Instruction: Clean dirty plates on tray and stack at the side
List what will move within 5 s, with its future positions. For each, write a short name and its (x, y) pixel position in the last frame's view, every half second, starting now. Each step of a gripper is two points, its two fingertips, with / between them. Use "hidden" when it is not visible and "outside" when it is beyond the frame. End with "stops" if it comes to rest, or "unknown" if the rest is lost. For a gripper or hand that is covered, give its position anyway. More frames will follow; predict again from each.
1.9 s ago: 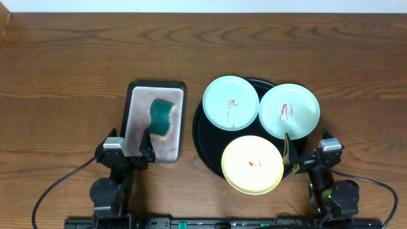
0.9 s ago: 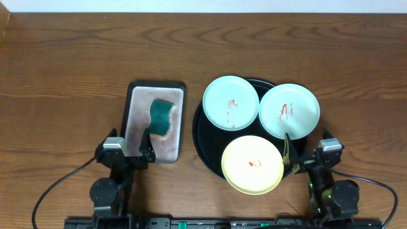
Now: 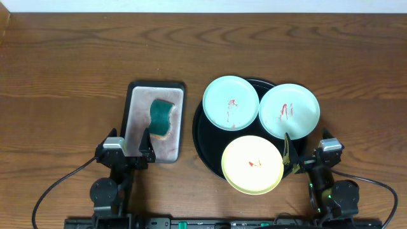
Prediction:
green and yellow sponge: (161, 118) (161, 118) (161, 118) (161, 118) (160, 118) (157, 118) (154, 117) (153, 116) (155, 118) stops
robot's left gripper: (116, 130)/(147, 130) (117, 138)/(146, 136) (114, 136)/(145, 130) (129, 104)/(156, 100) (153, 116)/(170, 115) (160, 118)/(162, 118) (152, 116)/(154, 116) stops
robot's right gripper: (287, 134)/(321, 129) (280, 141)/(311, 135) (277, 136)/(308, 132) (273, 137)/(303, 132) (273, 136)/(303, 131) (273, 136)/(303, 131) (273, 149)/(298, 147) (271, 157)/(290, 158) (271, 159)/(286, 159) (276, 159)/(280, 160) (277, 161)/(278, 161)

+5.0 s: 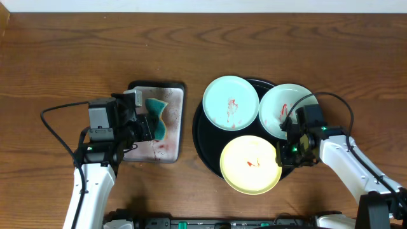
green and yellow sponge: (156, 119) (155, 108) (155, 101) (153, 104) (151, 110) (154, 116) (167, 124) (231, 137) (249, 154) (254, 150) (250, 147)
robot's left gripper: (155, 117)/(156, 117) (154, 108)/(155, 108) (153, 98)/(154, 98) (153, 98)/(154, 98) (152, 104)/(153, 104) (150, 126)/(152, 125) (164, 121)/(166, 121) (231, 134)/(232, 134) (257, 157)/(258, 158) (242, 142)/(243, 143) (264, 154)/(265, 155)

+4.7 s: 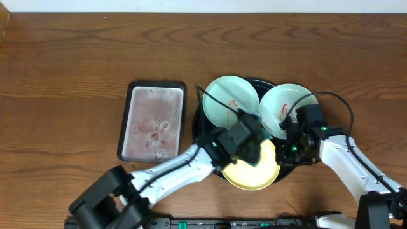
green and yellow sponge: (255, 147) (247, 147) (233, 144) (196, 130) (163, 120) (162, 123) (161, 124) (160, 126) (156, 127) (156, 127) (160, 126)
yellow plate: (250, 161) (249, 161) (249, 161) (249, 161) (250, 158) (257, 144) (261, 127) (264, 113) (262, 112) (263, 112) (268, 111)
robot's left gripper: (256, 146)/(258, 146) (256, 152)/(258, 152) (238, 140)/(239, 141) (188, 122)/(189, 122) (156, 116)/(157, 116) (151, 118)/(169, 117) (148, 124)/(168, 123) (159, 126)/(161, 126) (146, 125)/(166, 124) (147, 124)/(164, 123) (156, 126)/(157, 126)
robot's right gripper: (277, 159)/(277, 159) (277, 159)/(277, 159) (276, 159)/(277, 159) (275, 159)/(277, 159) (275, 156)/(275, 156) (290, 135)/(290, 135) (297, 117)/(297, 117) (291, 112)/(291, 112) (286, 111)/(286, 111) stops

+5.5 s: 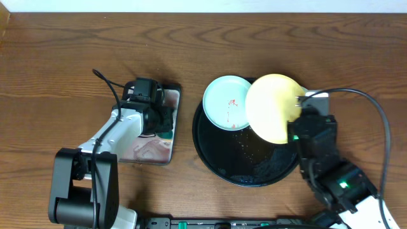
green and yellow sponge: (165, 124) (182, 121) (182, 120) (181, 121) stops
rectangular tray of soapy water: (147, 123) (161, 122) stops
yellow plate: (276, 109) (286, 112) (273, 120) (256, 111) (259, 101) (286, 101) (333, 107) (347, 112) (344, 115) stops
robot's left gripper: (166, 125)/(167, 125) (183, 122)/(184, 122) (181, 121)/(183, 121) (180, 121)/(181, 121) stops
robot's right gripper: (308, 108)/(308, 108) (320, 112)/(320, 112) (302, 110)/(302, 110) (274, 108)/(274, 108) (274, 100)/(274, 100) (320, 90)/(320, 90) (375, 115)/(375, 115) (369, 119)/(376, 128) (328, 101)/(340, 107) (311, 106)/(317, 108) (317, 106)/(317, 106)

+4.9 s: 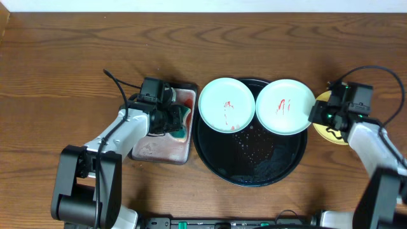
green and yellow sponge: (180, 123) (174, 119) (168, 110) (161, 100) (160, 100) (177, 111) (222, 125) (253, 144) (254, 145) (256, 152) (250, 147)
mint green plate: (286, 107) (271, 127) (266, 132) (262, 137) (259, 142) (259, 150) (258, 155) (258, 156) stops
robot's left gripper: (179, 124)/(181, 123) (173, 119)/(175, 119) (159, 102)/(161, 102) (158, 92)/(160, 91) (157, 98)/(158, 98) (169, 108)/(170, 108) (220, 131)/(221, 131) (259, 145)/(260, 146) (240, 150)/(242, 150) (264, 158)/(265, 158) (242, 148)/(243, 148)
robot's right gripper: (314, 108)/(314, 108) (301, 124)/(301, 124) (292, 133)/(292, 133) (289, 133)/(289, 133) (288, 135)/(288, 135) (287, 142)/(287, 142) (285, 153)/(285, 153) stops

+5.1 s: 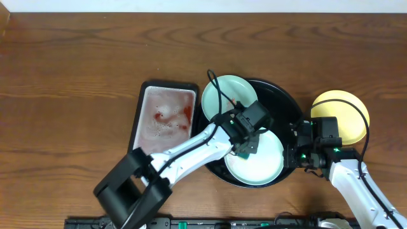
green and yellow sponge: (247, 143) (256, 156) (232, 137) (193, 122) (169, 116) (169, 121) (170, 126) stops
robot's left gripper: (245, 143)/(247, 144) (252, 155)/(254, 155) (229, 134)/(231, 135) (175, 110)/(177, 110) (165, 117)/(169, 116) (157, 119)/(177, 118) (168, 129)/(169, 129) (160, 119)/(182, 118) (168, 116)/(170, 116) (161, 115)/(177, 114) (169, 128)/(174, 127)

